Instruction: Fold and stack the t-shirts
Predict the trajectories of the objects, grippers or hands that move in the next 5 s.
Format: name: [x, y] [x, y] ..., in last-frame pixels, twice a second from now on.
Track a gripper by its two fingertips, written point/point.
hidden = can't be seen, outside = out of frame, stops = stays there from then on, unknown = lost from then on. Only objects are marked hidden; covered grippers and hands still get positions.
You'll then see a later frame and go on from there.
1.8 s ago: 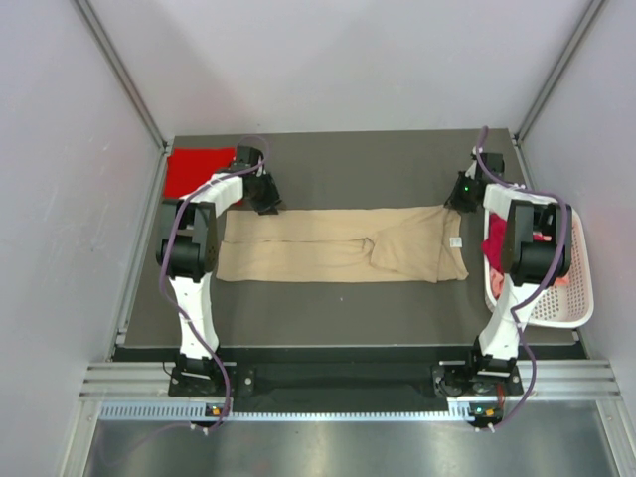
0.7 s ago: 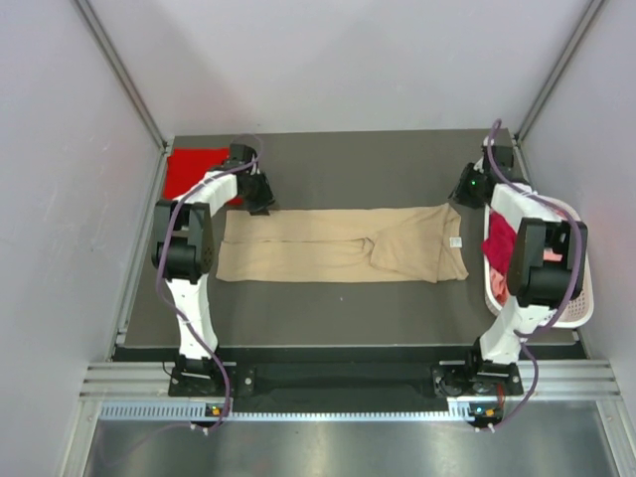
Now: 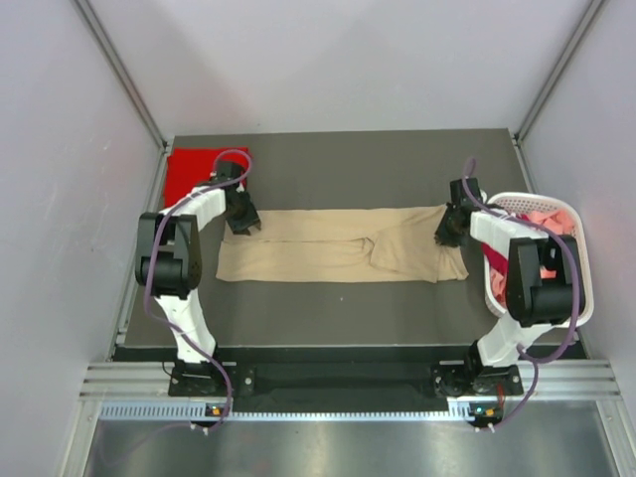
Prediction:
beige t-shirt: [344, 245] [346, 241] [348, 236] [352, 231] [355, 227] stops
robot's left gripper: [250, 233]/[258, 229] [235, 225]/[244, 221] [241, 227]/[250, 222] [263, 251]/[270, 247] [267, 279]/[268, 278] [257, 283]/[257, 283] [253, 291]/[253, 291] [252, 292]/[252, 292] [261, 234]/[264, 233] [255, 235]/[258, 234] [248, 255]/[251, 254]
robot's right gripper: [438, 241]/[441, 242] [441, 231]/[443, 232] [441, 203]/[443, 204] [439, 176]/[442, 177] [447, 179]/[451, 181] [449, 178]/[454, 180] [453, 176]/[458, 179] [453, 177]/[458, 179] [438, 185]/[441, 187] [426, 203]/[427, 204] [422, 196]/[424, 197]

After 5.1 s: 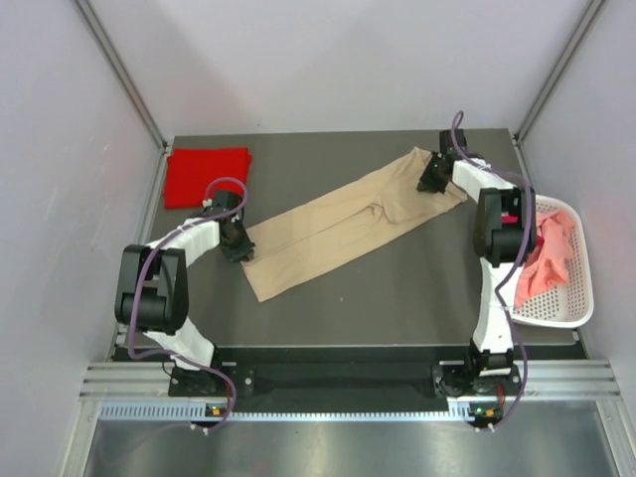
beige t-shirt: [353, 224] [346, 224] [346, 224] [346, 224] [346, 224] [346, 224] [346, 224] [346, 224] [346, 224] [347, 225] [341, 231]
robot's left gripper: [249, 260]/[252, 258] [255, 271]/[259, 268] [241, 233]/[250, 231] [229, 246]/[240, 244] [230, 248]/[238, 246] [229, 248]/[237, 246] [229, 249]/[236, 247] [225, 250]/[235, 248] [234, 250]/[235, 249] [239, 264]/[239, 264] [238, 270]/[238, 270]
robot's right gripper: [418, 189]/[420, 190] [410, 179]/[414, 181] [416, 189]/[423, 194] [428, 192]/[433, 196] [454, 190]/[458, 193] [455, 184]/[460, 187] [463, 181]/[469, 186] [447, 176]/[453, 180] [428, 187]/[434, 191] [428, 179]/[434, 182] [433, 179]/[440, 183]

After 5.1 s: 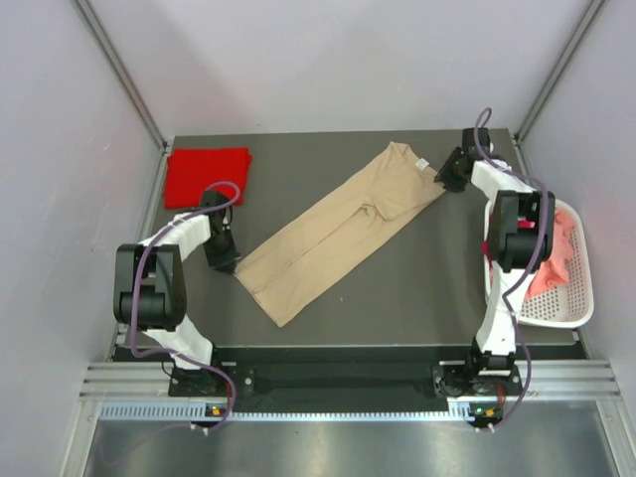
beige t-shirt: [338, 234] [338, 234] [340, 232] [345, 230] [354, 223] stops
robot's left gripper: [231, 272]/[232, 272] [228, 249]/[235, 246] [274, 256]/[281, 255] [260, 238]/[269, 236] [254, 261]/[265, 258] [256, 264]/[265, 262] [258, 262]/[269, 259] [257, 267]/[267, 265] [258, 268]/[266, 266] [262, 269]/[262, 269] [266, 271]/[266, 271]
robot's right gripper: [437, 182]/[444, 187] [442, 187]/[449, 194] [446, 187]/[448, 189] [446, 174]/[446, 174] [448, 158]/[452, 162] [421, 205]/[426, 210] [352, 279]/[359, 282] [323, 303]/[331, 306] [318, 308]/[326, 312] [321, 310]/[331, 314] [328, 316]/[329, 316]

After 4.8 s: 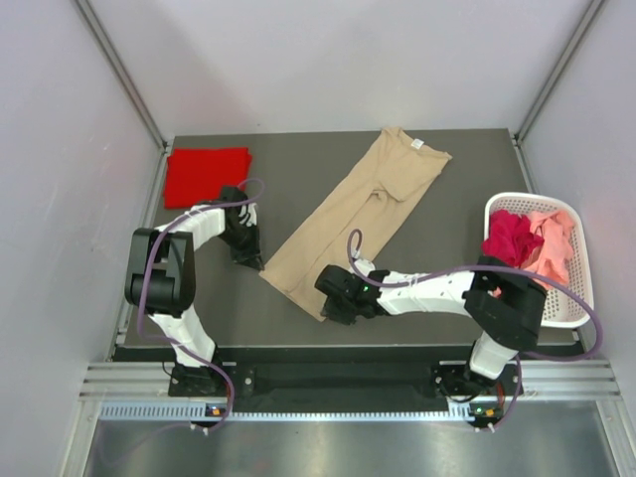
beige t-shirt: [354, 223] [356, 227] [363, 233] [367, 236] [368, 236] [368, 236] [372, 242] [376, 246] [378, 242] [379, 230] [380, 216]
robot's left gripper: [264, 269]/[264, 269] [266, 276]/[266, 276] [282, 297]/[290, 295] [292, 303]/[302, 300] [294, 310]/[304, 307] [299, 313]/[301, 312] [306, 317]/[306, 317] [312, 330]/[312, 330] [324, 316]/[324, 316] [335, 254]/[335, 254] [338, 216]/[338, 216]
robot's right gripper: [324, 312]/[330, 315] [333, 317]/[333, 317] [375, 328]/[375, 328] [387, 334]/[387, 334] [378, 334]/[388, 336] [378, 335]/[383, 336] [392, 341]/[392, 341] [407, 353]/[407, 354] [406, 338]/[406, 338] [420, 284]/[420, 284] [425, 243]/[425, 243]

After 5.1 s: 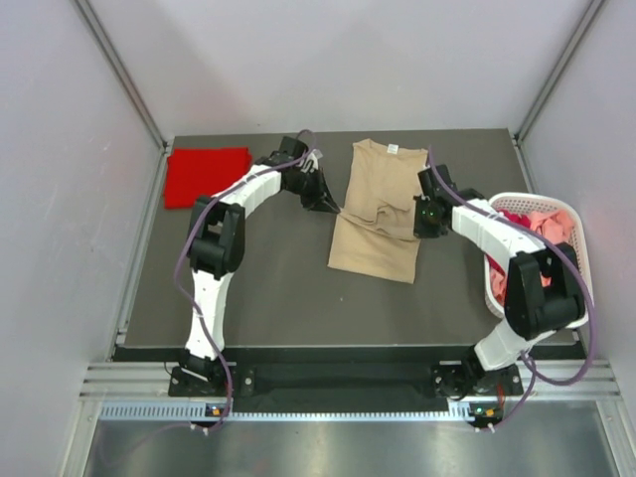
robot's left gripper: [339, 211]/[339, 211] [346, 201]/[346, 201] [346, 197]/[346, 197] [343, 196]/[343, 196] [343, 194]/[343, 194] [334, 191]/[337, 189] [340, 187]/[340, 187] [347, 209]/[347, 209] [351, 190]/[351, 190] [330, 194]/[330, 194] [337, 230]/[337, 230]
robot's right gripper: [421, 235]/[421, 235] [420, 226]/[420, 226] [426, 224]/[426, 224] [424, 222]/[424, 222] [423, 214]/[423, 214] [422, 212]/[428, 213] [422, 217]/[422, 217] [416, 226]/[416, 226] [421, 196]/[421, 196] [419, 205]/[421, 206] [391, 211]/[393, 212]

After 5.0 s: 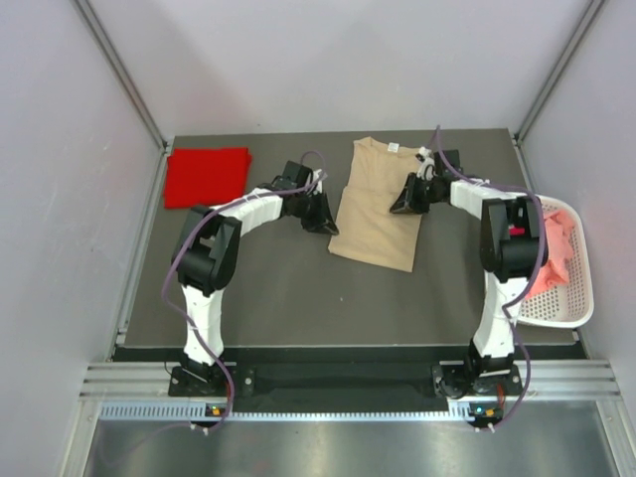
beige t-shirt: [382, 205] [382, 205] [382, 205] [382, 205] [382, 205] [382, 205] [382, 205] [382, 205] [377, 218] [369, 241] [365, 252]
robot's left gripper: [337, 233]/[338, 233] [331, 248]/[332, 248] [325, 245]/[330, 243] [326, 253]/[332, 252] [329, 257]/[332, 257] [331, 260]/[331, 260] [322, 252]/[327, 250] [327, 250]/[332, 248] [332, 252]/[332, 252] [327, 302]/[327, 302] [311, 321]/[318, 319]
robot's right gripper: [391, 211]/[392, 211] [393, 210]/[394, 211] [403, 198]/[405, 199] [422, 187]/[429, 191] [424, 236]/[435, 241] [405, 267]/[414, 271] [407, 268]/[416, 273] [407, 266]/[413, 269] [409, 269]/[409, 269] [413, 301]/[413, 301] [415, 323]/[420, 324]

